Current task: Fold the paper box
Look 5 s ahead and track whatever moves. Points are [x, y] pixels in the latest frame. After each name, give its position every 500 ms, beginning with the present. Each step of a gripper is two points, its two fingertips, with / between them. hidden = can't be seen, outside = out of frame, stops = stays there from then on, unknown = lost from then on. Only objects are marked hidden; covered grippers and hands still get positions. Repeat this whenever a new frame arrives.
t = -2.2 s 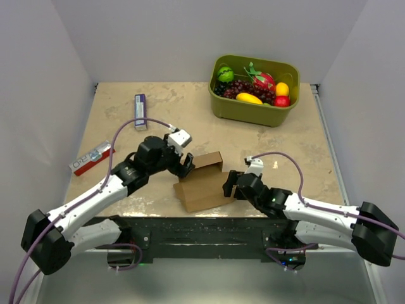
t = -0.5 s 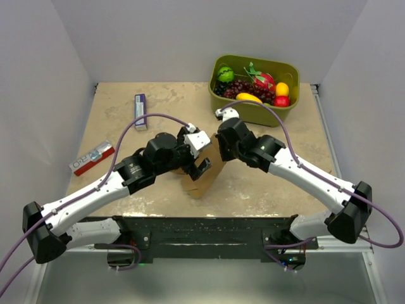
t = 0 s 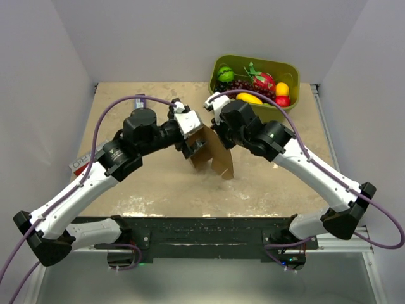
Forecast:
brown paper box: [212, 153] [210, 160] [209, 163] [209, 167] [209, 171] [208, 172] [208, 172] [207, 173] [210, 179] [212, 184] [210, 179]
robot's left gripper: [195, 115]/[208, 140] [197, 130]/[206, 154] [193, 126]/[204, 151] [204, 134]/[211, 159] [210, 153]/[211, 159] [212, 157]/[212, 157] [203, 154]/[203, 154] [203, 155]/[203, 155] [206, 160]/[206, 160] [206, 166]/[206, 166] [202, 159]/[202, 159]
robot's right gripper: [220, 135]/[221, 135] [218, 141]/[218, 140] [220, 146]/[220, 146] [219, 150]/[219, 150] [219, 150]/[219, 150] [215, 153]/[223, 143] [218, 148]/[236, 144] [217, 153]/[225, 163] [235, 144]/[247, 153] [233, 160]/[251, 148] [224, 170]/[233, 160]

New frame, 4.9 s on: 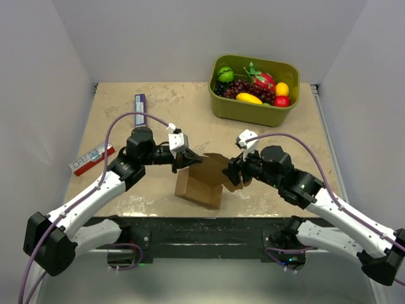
brown paper box: [210, 179] [209, 179] [210, 168] [210, 173] [212, 174] [213, 174] [220, 172] [222, 172] [219, 164] stops
robot's left gripper: [202, 160]/[202, 160] [200, 151]/[203, 163] [179, 135]/[193, 151] [174, 141]/[190, 153] [178, 145]/[192, 156] [188, 153]/[192, 156] [196, 159]/[196, 160] [198, 160]/[198, 160] [194, 159]/[194, 159] stops
robot's right gripper: [223, 170]/[235, 159] [229, 166]/[229, 166] [222, 160]/[222, 159] [220, 159]/[220, 159] [220, 160]/[221, 160] [221, 159]/[221, 159] [224, 157]/[224, 156] [223, 158]/[226, 153] [230, 161]/[251, 148] [236, 153]/[256, 145] [239, 150]/[257, 142]

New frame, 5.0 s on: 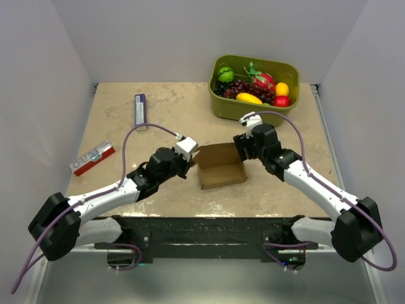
brown paper box: [220, 165] [219, 164] [218, 160] [217, 160] [219, 163] [220, 167] [219, 170] [218, 173] [217, 176] [217, 182] [218, 185]
robot's left gripper: [194, 161]/[194, 161] [193, 160]/[193, 160] [195, 155]/[195, 155] [198, 152]/[198, 152] [199, 159]/[199, 159] [202, 161]/[202, 161] [202, 167]/[202, 167] [198, 169]/[198, 169] [196, 172]/[196, 172] [198, 176]/[198, 176] [198, 178]/[199, 179]
robot's right gripper: [240, 149]/[258, 141] [238, 153]/[246, 149] [241, 152]/[242, 152] [240, 155]/[241, 155] [242, 156]/[243, 156] [242, 159]/[243, 159] [242, 164]/[243, 164] [233, 163]/[244, 165] [232, 165]/[247, 166] [221, 161]/[233, 161] [216, 180]/[225, 180]

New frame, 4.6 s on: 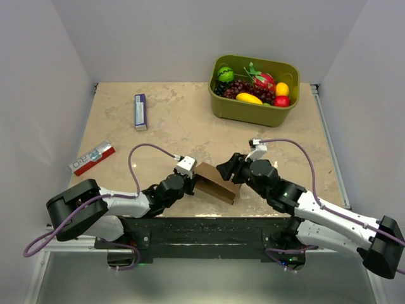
brown paper box: [217, 182] [218, 185] [215, 187] [212, 187] [213, 188] [212, 191] [210, 195] [210, 194] stops
robot's left gripper: [198, 176]/[198, 176] [198, 178]/[201, 180] [192, 174]/[205, 183] [178, 180]/[193, 190] [186, 165]/[201, 175] [184, 169]/[199, 177] [183, 174]/[198, 181] [177, 149]/[197, 156] [161, 139]/[181, 146] stops
robot's right gripper: [217, 167]/[228, 166] [216, 180]/[225, 180] [217, 180]/[227, 181] [218, 181]/[228, 182] [220, 181]/[230, 181] [222, 183]/[232, 183] [222, 184]/[237, 183] [207, 186]/[225, 178] [186, 218]/[205, 202] [196, 213]/[213, 201] [200, 208]/[217, 195]

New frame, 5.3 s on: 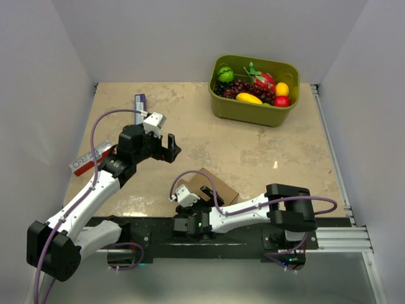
brown paper box: [209, 192] [212, 189] [212, 189] [209, 188] [210, 184] [214, 180] [218, 177] [216, 178] stops
robot's left gripper: [162, 141]/[180, 149] [161, 141]/[180, 149] [163, 141]/[181, 149] [164, 139]/[182, 149] [172, 139]/[186, 153] [178, 148]/[190, 161] [183, 157]/[193, 167] [182, 158]/[193, 167] [180, 156]/[192, 166] [177, 151]/[190, 163] [181, 156]/[194, 169]
robot's right gripper: [197, 204]/[214, 191] [204, 199]/[214, 190] [208, 194]/[213, 190] [205, 192]/[209, 188] [207, 178]/[210, 175] [208, 175]/[217, 165] [204, 179]/[218, 163] [206, 182]/[219, 167] [208, 179]/[216, 167] [206, 175]/[222, 158] [224, 179]/[244, 171]

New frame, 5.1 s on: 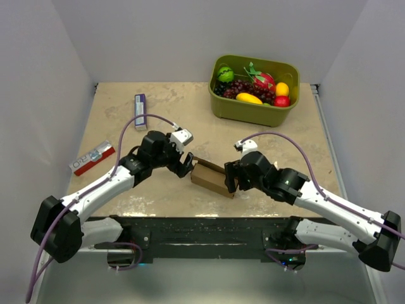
robot's left gripper: [181, 154]/[194, 167] [183, 152]/[195, 165] [185, 151]/[196, 162] [192, 156]/[194, 158] [195, 159]/[195, 159] [195, 159]/[195, 159] [195, 159]/[195, 159] [196, 160]/[196, 160] [194, 164]/[194, 164] [190, 162]/[195, 164] [181, 167]/[194, 173]
robot's right gripper: [226, 182]/[244, 176] [231, 187]/[244, 184] [236, 185]/[241, 184] [240, 184]/[242, 184] [241, 183]/[241, 183] [238, 180]/[239, 180] [237, 180]/[237, 180] [237, 181]/[237, 181] [238, 181]/[238, 181] [235, 180]/[235, 180] [234, 180]/[234, 180]

